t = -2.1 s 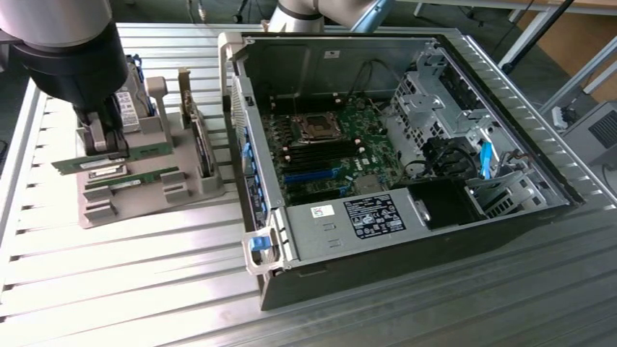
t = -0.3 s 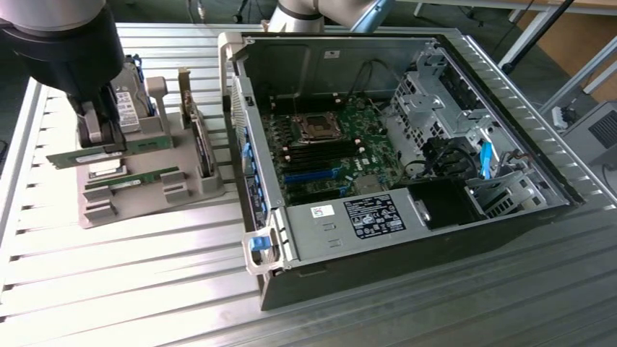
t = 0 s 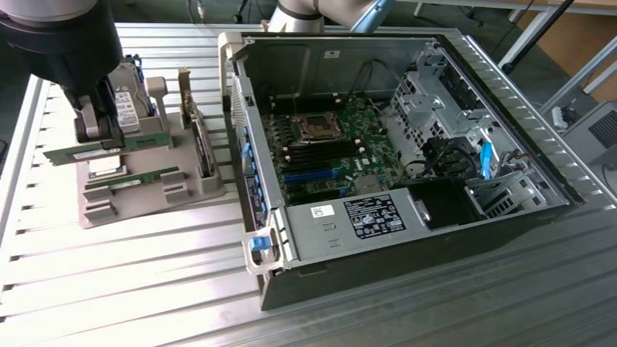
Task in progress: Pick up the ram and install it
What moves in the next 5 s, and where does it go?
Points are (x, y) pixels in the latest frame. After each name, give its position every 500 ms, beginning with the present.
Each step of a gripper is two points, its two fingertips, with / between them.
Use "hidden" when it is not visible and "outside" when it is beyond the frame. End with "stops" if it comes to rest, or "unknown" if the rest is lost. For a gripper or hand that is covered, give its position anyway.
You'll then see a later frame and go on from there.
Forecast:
green RAM stick: (109, 149) (107, 147) (105, 144) (103, 141) (102, 139) (102, 138) (100, 135) (99, 132) (98, 129) (96, 126) (95, 124)
black robot gripper: (112, 147)/(111, 143) (111, 145)/(110, 140) (110, 142)/(108, 137) (109, 139)/(107, 134) (108, 137)/(106, 132) (107, 136)/(105, 131) (106, 133)/(104, 128) (105, 130)/(103, 125) (104, 127)/(102, 122) (102, 123)/(100, 119) (101, 121)/(99, 116)

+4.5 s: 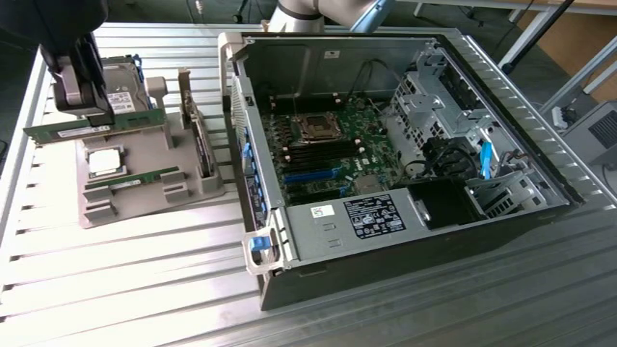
green RAM stick: (96, 126) (95, 124) (93, 121) (91, 117) (90, 114) (88, 111) (87, 109) (87, 107) (86, 105) (94, 104) (104, 103)
black robot gripper: (102, 123)/(100, 119) (101, 121)/(99, 116) (99, 118)/(97, 113) (97, 114)/(95, 109) (96, 111)/(94, 107) (95, 108)/(93, 103) (94, 105)/(92, 100) (93, 103)/(91, 98) (93, 101)/(91, 96) (101, 100)/(99, 95) (111, 100)/(110, 95)

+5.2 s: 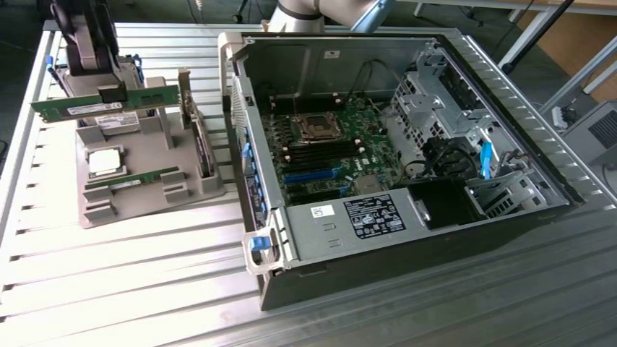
green RAM stick: (107, 103) (112, 103) (116, 103) (120, 104) (122, 104) (124, 104) (126, 104) (129, 104) (131, 104) stops
black robot gripper: (115, 100)/(113, 95) (120, 100)/(118, 95) (124, 100)/(122, 95) (127, 100)/(125, 95) (129, 100)/(127, 95) (131, 100)/(129, 95) (134, 100)/(132, 95) (137, 100)/(135, 95) (139, 100)/(137, 95) stops

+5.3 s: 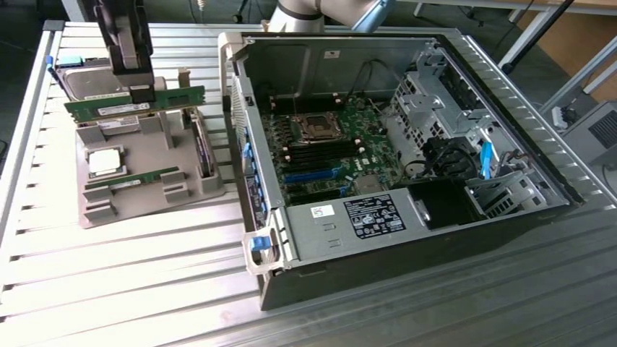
green RAM stick: (136, 104) (139, 104) (141, 104) (143, 104) (145, 104) (146, 104) (149, 104) (151, 104) (153, 104) stops
black robot gripper: (144, 100)/(142, 95) (146, 100)/(144, 95) (149, 100)/(147, 95) (151, 100)/(149, 95) (153, 100)/(151, 95) (155, 100)/(153, 95) (158, 100)/(156, 95) (160, 100)/(158, 95) (162, 100)/(160, 95) stops

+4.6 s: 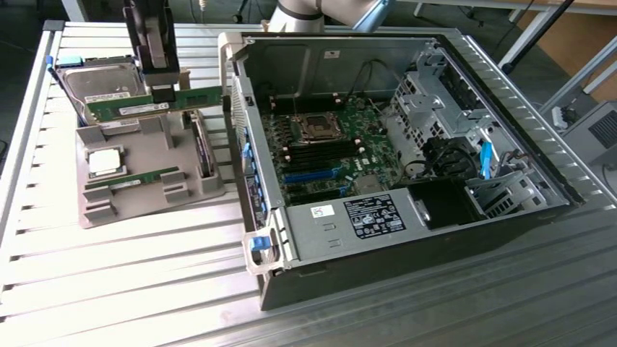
green RAM stick: (155, 104) (157, 104) (159, 104) (161, 104) (162, 104) (164, 104) (166, 104) (169, 104) (175, 103) (181, 103) (184, 103)
black robot gripper: (164, 100)/(162, 95) (166, 100)/(164, 95) (167, 100)/(166, 95) (169, 100)/(167, 95) (171, 100)/(169, 95) (172, 100)/(170, 95) (175, 100)/(173, 95) (178, 100)/(176, 95) (184, 100)/(182, 95) (189, 100)/(188, 95) (193, 100)/(191, 95)

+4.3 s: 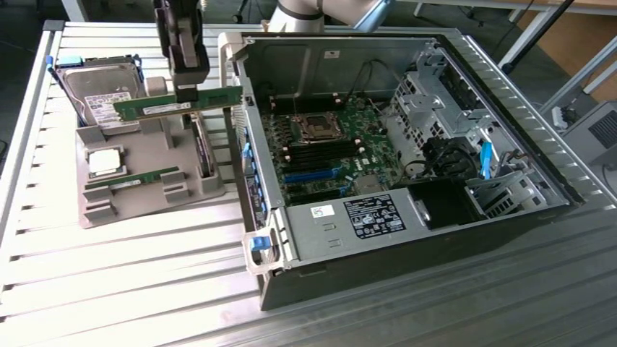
green RAM stick: (179, 103) (183, 103) (186, 103) (190, 103) (193, 103) (200, 103) (202, 103) (205, 103) (210, 103) (214, 103) (217, 103)
black robot gripper: (188, 100)/(186, 95) (191, 100)/(190, 95) (195, 100)/(193, 95) (198, 100)/(197, 95) (202, 100)/(201, 95) (208, 100)/(207, 95) (210, 100)/(209, 95) (214, 100)/(212, 95) (219, 100)/(217, 95) (222, 100)/(220, 95) (227, 100)/(225, 95)

